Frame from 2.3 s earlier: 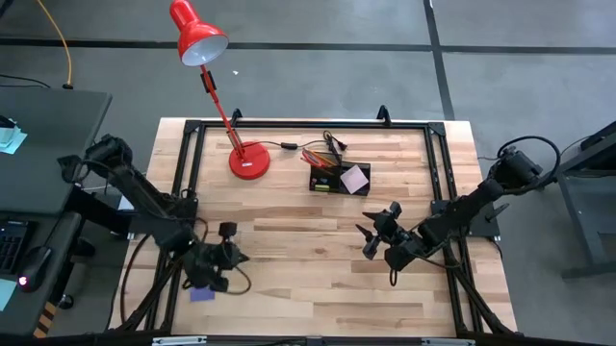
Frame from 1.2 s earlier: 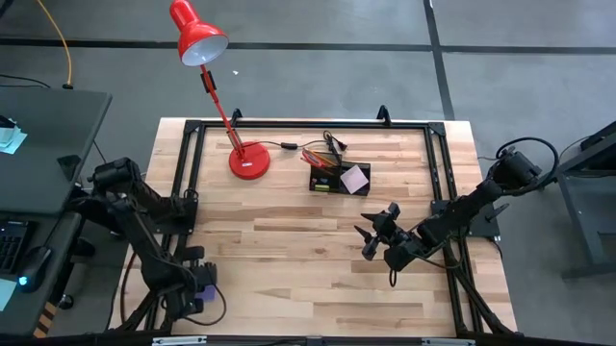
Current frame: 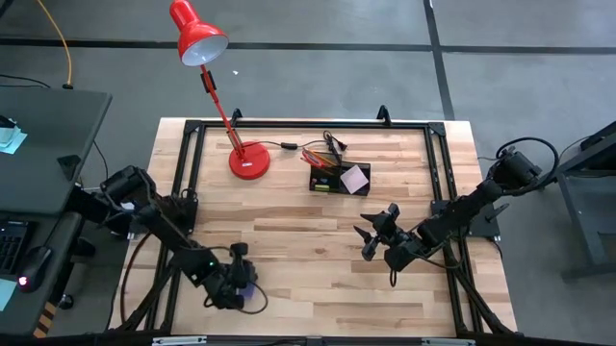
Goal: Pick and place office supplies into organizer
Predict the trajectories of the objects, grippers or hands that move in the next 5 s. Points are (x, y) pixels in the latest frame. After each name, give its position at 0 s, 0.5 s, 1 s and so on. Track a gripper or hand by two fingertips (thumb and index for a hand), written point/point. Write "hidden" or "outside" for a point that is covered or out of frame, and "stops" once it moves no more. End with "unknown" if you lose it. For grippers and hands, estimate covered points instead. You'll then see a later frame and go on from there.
purple sticky note pad: (242, 289) (260, 272) (275, 260) (274, 257) (274, 257) (274, 257) (279, 259) (287, 260) (293, 259) stops
robot's left gripper: (255, 277)/(255, 277) (280, 262)/(280, 262) (294, 266)/(294, 266) (272, 274)/(272, 274) (261, 257)/(261, 257) (262, 254)/(262, 254) (272, 257)/(272, 257) (278, 256)/(278, 256) (288, 255)/(288, 255) stops
robot's right gripper: (353, 226)/(359, 216) (352, 228)/(358, 218) (352, 234)/(358, 223) (338, 257)/(340, 246) (318, 260)/(321, 251) (313, 259)/(320, 247) (311, 250)/(318, 239) (308, 254)/(315, 245) (308, 256)/(316, 248) (304, 271)/(311, 260) (299, 281)/(304, 272)

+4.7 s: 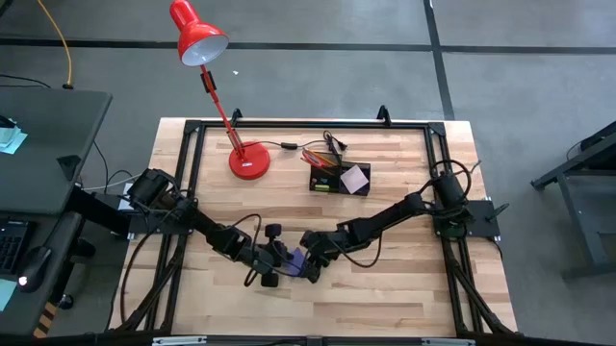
purple sticky note pad: (295, 261) (293, 263) (293, 264) (293, 265) (293, 264) (294, 263) (294, 264) (296, 263) (311, 250) (332, 211) (353, 172)
robot's left gripper: (292, 257)/(292, 257) (292, 257)/(292, 257) (291, 258)/(291, 258) (290, 266)/(290, 266) (284, 266)/(284, 266) (286, 267)/(286, 267) (287, 267)/(287, 267) (290, 265)/(290, 265) (290, 290)/(290, 291) (287, 283)/(287, 283) (283, 289)/(283, 290)
robot's right gripper: (301, 279)/(308, 268) (301, 283)/(304, 275) (305, 279)/(309, 271) (306, 277)/(310, 268) (305, 275)/(309, 266) (299, 269)/(304, 261) (296, 270)/(300, 262) (299, 264)/(299, 263) (315, 248)/(315, 248) (357, 186)/(357, 186) (361, 173)/(361, 173)

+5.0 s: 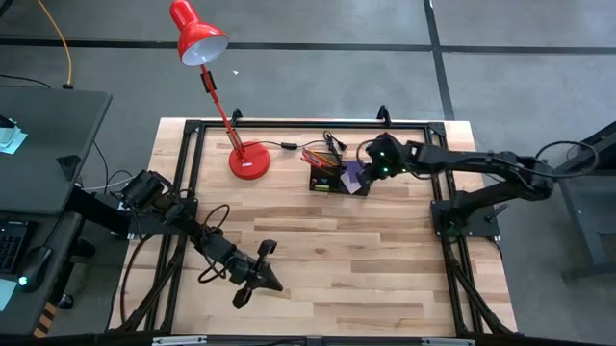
robot's left gripper: (283, 289)/(283, 290) (282, 292)/(282, 292) (281, 294)/(281, 294) (281, 294)/(281, 294) (290, 273)/(290, 273) (297, 231)/(297, 231) (288, 244)/(288, 244) (270, 243)/(270, 244) (258, 230)/(257, 231) (246, 216)/(246, 216) (240, 211)/(240, 212)
robot's right gripper: (361, 173)/(361, 173) (360, 176)/(360, 176) (361, 173)/(365, 171) (362, 170)/(369, 164) (336, 194)/(339, 187) (352, 228)/(352, 219) (367, 236)/(365, 227) (373, 240)/(371, 230) (381, 233)/(379, 223) (386, 231)/(383, 220) (385, 224)/(383, 214)

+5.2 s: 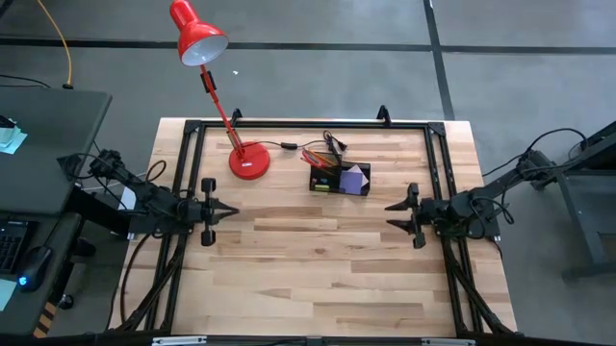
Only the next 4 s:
human hand: outside outside outside outside (28, 307)/(10, 293) (44, 275)/(27, 252) stops

